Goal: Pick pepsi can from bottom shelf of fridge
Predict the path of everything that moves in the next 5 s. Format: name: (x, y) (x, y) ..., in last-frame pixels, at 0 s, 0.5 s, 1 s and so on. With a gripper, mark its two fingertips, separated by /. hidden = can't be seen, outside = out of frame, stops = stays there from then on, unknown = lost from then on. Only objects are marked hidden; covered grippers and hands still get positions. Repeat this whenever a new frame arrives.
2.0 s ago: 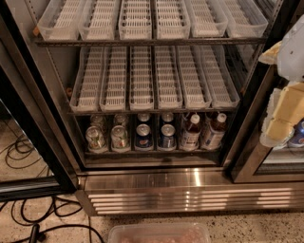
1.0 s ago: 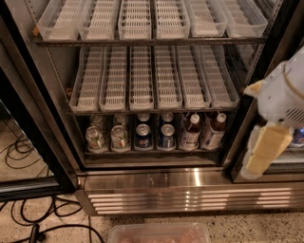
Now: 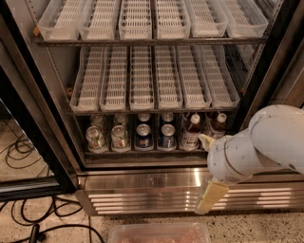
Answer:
robot gripper: (199, 213)/(199, 136) (197, 212)/(199, 137) (189, 209)/(199, 142) (181, 203)/(200, 145) (173, 192)/(199, 140) (172, 192)/(199, 141) (171, 192)/(199, 141) (166, 182)/(189, 152) (168, 169)/(175, 161) (167, 169)/(175, 161) (157, 169)/(174, 154)

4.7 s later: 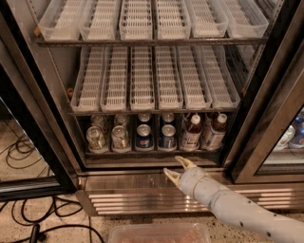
robot gripper: (164, 169)/(176, 157) (153, 169)/(173, 152) (147, 171)/(174, 149) (145, 173)/(178, 147) (148, 166)/(173, 147) (152, 157)/(168, 146) (152, 156)/(172, 144) (154, 155)/(176, 142) (156, 152)/(176, 140) (156, 148)/(176, 138) (155, 146)/(176, 136)

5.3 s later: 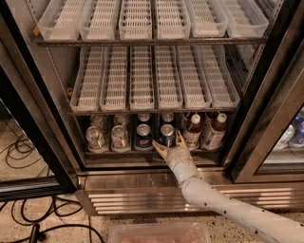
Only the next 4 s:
blue pepsi can: (167, 137) (167, 137) (168, 137) (166, 137) (165, 137) (163, 136) (161, 136) (165, 143) (172, 150)
blue pepsi can: (167, 124) (167, 124) (167, 124) (167, 124) (167, 124) (167, 125) (167, 128) (166, 134) (167, 136)
robot gripper: (153, 141)/(178, 131) (154, 139)/(177, 128) (156, 138)/(177, 128) (155, 138)/(176, 129) (154, 138)/(174, 129) (152, 138)/(172, 127) (150, 138)/(170, 128) (153, 147)/(174, 135) (161, 157)/(181, 142)

